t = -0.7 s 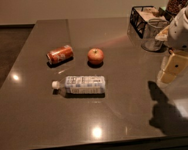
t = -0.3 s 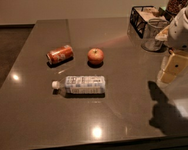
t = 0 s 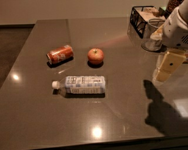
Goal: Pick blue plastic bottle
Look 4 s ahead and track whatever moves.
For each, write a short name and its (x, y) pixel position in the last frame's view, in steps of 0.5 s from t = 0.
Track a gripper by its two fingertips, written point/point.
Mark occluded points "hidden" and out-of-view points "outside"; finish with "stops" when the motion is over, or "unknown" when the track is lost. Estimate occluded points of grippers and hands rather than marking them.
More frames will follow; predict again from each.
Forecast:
blue-labeled plastic bottle: (80, 85) (80, 85) (80, 85) (80, 85) (80, 85) (80, 85) (80, 84) (79, 79) (79, 69)
robot gripper: (157, 84)/(151, 37) (138, 86)/(134, 42) (121, 91)/(118, 49) (104, 98)/(104, 57) (91, 104)/(92, 65) (87, 99)/(89, 73) (87, 94)/(88, 74) (88, 87)/(89, 69) (89, 78)/(90, 59)

